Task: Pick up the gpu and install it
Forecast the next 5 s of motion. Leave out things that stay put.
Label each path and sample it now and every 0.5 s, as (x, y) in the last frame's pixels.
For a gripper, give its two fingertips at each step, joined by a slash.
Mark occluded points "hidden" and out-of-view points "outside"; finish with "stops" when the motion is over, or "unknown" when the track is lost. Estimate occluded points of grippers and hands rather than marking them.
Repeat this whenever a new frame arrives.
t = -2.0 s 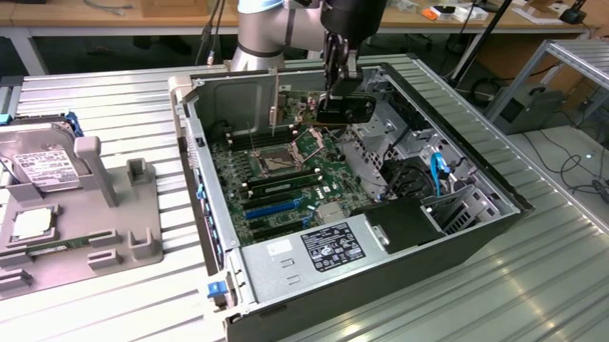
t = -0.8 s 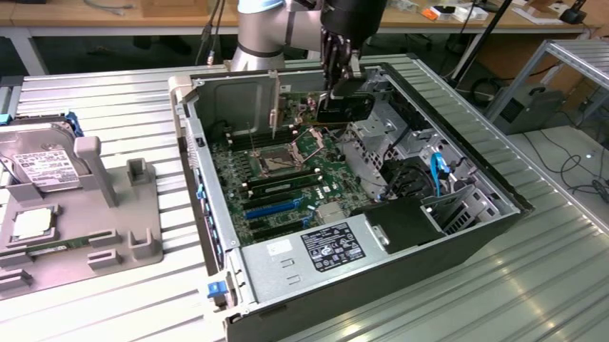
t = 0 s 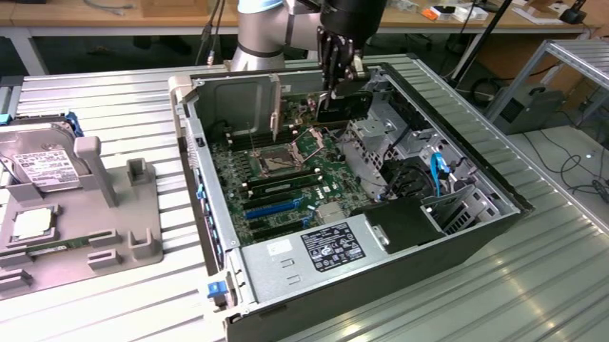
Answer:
gripper: (327, 99)/(331, 106) (326, 99)/(331, 106) (326, 99)/(331, 106) (318, 100)/(322, 108) (317, 101)/(322, 109) stops

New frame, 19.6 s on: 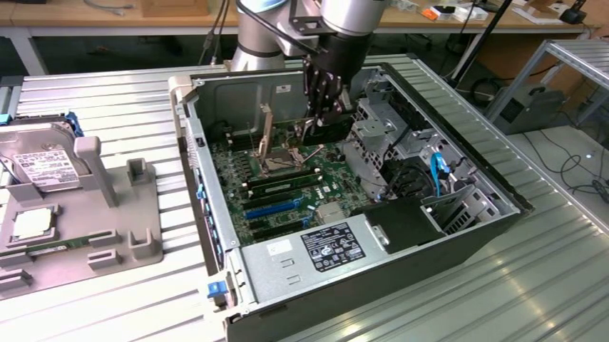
graphics card: (308, 133) (308, 134) (307, 134) (307, 135) (307, 136) (308, 137) (308, 141) (310, 144) (312, 148) (315, 152) (316, 155)
gripper: (312, 125)/(316, 132) (311, 125)/(316, 132) (311, 126)/(315, 133) (311, 127)/(315, 134) (311, 128)/(315, 135) (310, 129)/(315, 136) (310, 130)/(315, 137) (313, 135)/(317, 142) (315, 139)/(320, 146) (317, 142)/(322, 150) (319, 145)/(323, 152)

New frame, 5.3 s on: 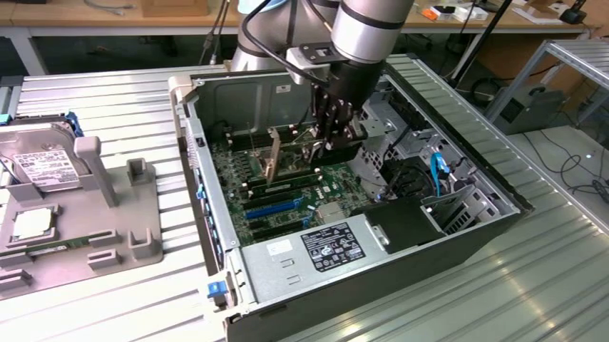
graphics card: (317, 156) (314, 158) (313, 159) (311, 160) (310, 161) (310, 161) (310, 162) (310, 163) (308, 164) (306, 165) (302, 168)
gripper: (319, 146)/(324, 154) (320, 148)/(324, 156) (316, 149)/(320, 157) (315, 150)/(319, 158) (314, 151)/(319, 159) (314, 152)/(318, 160) (314, 152)/(318, 160) (313, 153)/(318, 161) (312, 154)/(317, 162) (310, 156)/(315, 164) (307, 158)/(311, 166)

